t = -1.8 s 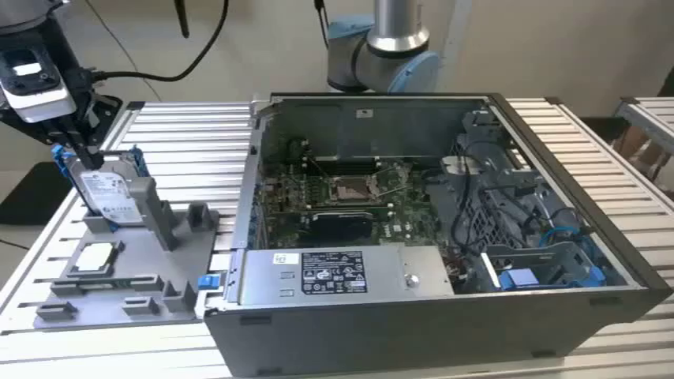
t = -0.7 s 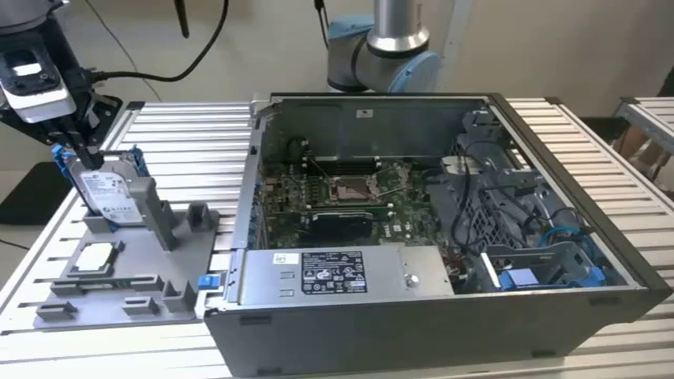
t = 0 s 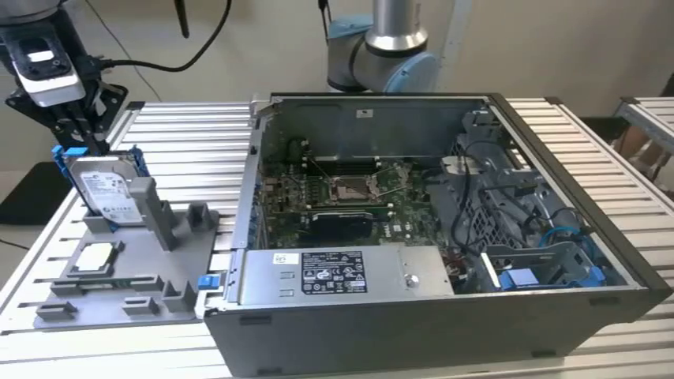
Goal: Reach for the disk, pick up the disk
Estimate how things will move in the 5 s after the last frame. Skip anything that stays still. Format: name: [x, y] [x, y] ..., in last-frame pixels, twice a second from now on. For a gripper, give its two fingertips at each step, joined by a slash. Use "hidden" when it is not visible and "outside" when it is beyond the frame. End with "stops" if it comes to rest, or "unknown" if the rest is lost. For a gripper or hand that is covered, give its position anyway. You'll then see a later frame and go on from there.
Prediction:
gripper: [113, 163]/[113, 163] [105, 156]/[105, 156] [94, 152]/[94, 152] [84, 150]/[84, 150] [81, 151]/[81, 151] stops

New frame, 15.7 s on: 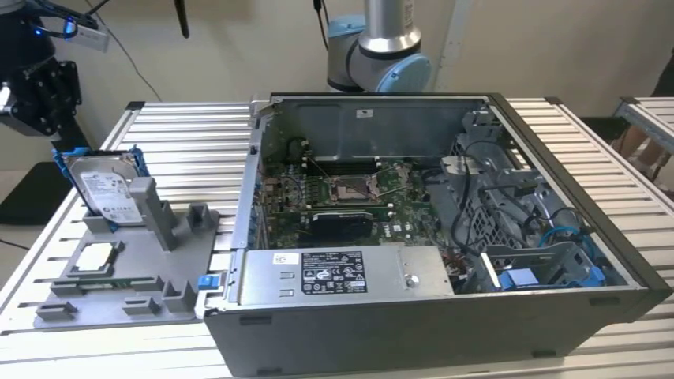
gripper: [87, 127]/[63, 168] [87, 127]/[63, 168] [88, 129]/[65, 170] [90, 131]/[68, 172] [91, 135]/[71, 175] [93, 139]/[73, 179] [96, 143]/[77, 183] [98, 147]/[80, 188] [100, 151]/[82, 192] [102, 155]/[85, 195] [104, 158]/[88, 199]

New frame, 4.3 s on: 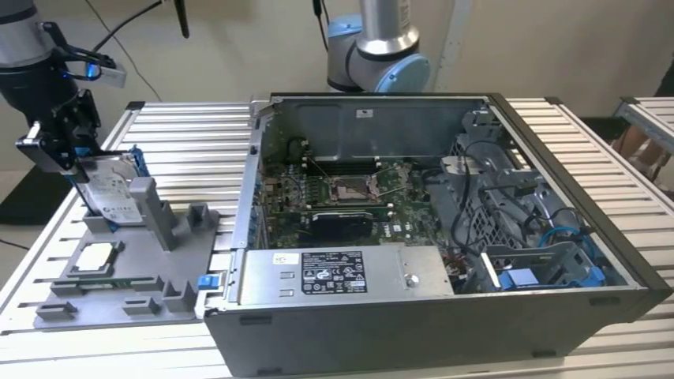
gripper: [101, 153]/[84, 194] [103, 157]/[87, 197] [105, 159]/[89, 200] [106, 161]/[91, 201] stops

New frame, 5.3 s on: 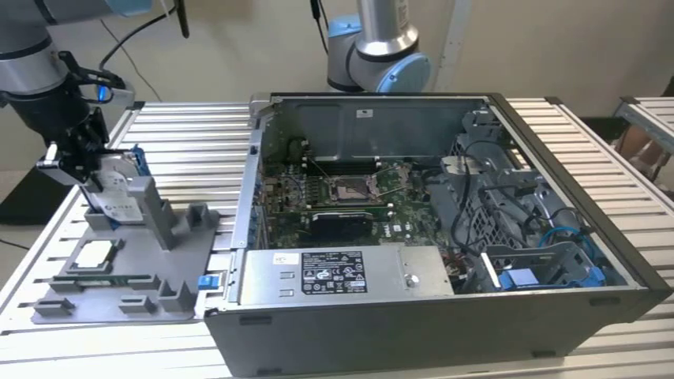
gripper: [109, 163]/[96, 204] [104, 184]/[104, 184] [101, 179]/[101, 179] [102, 180]/[102, 180] [104, 184]/[104, 184] stops

